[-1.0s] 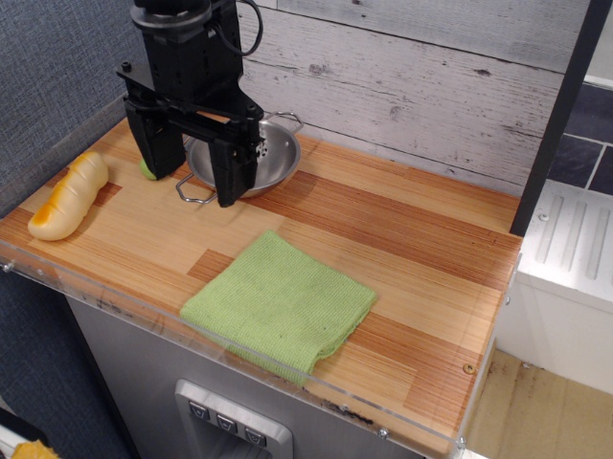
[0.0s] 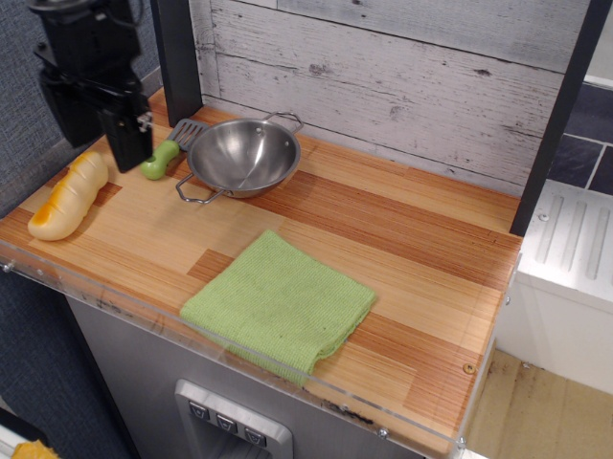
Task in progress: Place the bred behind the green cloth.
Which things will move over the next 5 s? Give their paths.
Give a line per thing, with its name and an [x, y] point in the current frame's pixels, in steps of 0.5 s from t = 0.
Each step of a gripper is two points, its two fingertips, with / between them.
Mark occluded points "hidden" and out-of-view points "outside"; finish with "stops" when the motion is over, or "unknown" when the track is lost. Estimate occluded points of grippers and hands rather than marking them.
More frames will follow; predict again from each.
toy bread loaf: [70, 196] [70, 196] [70, 196] [69, 196] [66, 196] [72, 195] [81, 192] [115, 149] [166, 75] [352, 121] [448, 194]
black robot gripper: [80, 144]/[129, 170] [37, 170]/[95, 191] [4, 208]/[72, 223] [1, 204]/[55, 227] [8, 216]/[77, 230] [25, 224]/[91, 240] [43, 229]/[89, 241] [75, 189]/[124, 203] [125, 119]/[176, 138] [308, 150]/[357, 178] [399, 221]/[445, 251]

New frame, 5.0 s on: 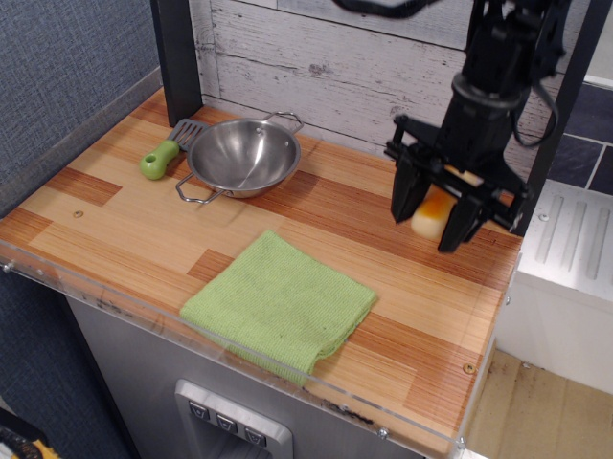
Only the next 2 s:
toy bread loaf: [448, 194] [407, 216] [397, 234] stops
black robot gripper: [399, 221]/[445, 251] [363, 243]/[406, 273] [346, 261]/[396, 294] [298, 197]/[359, 232] [213, 146]/[278, 182]

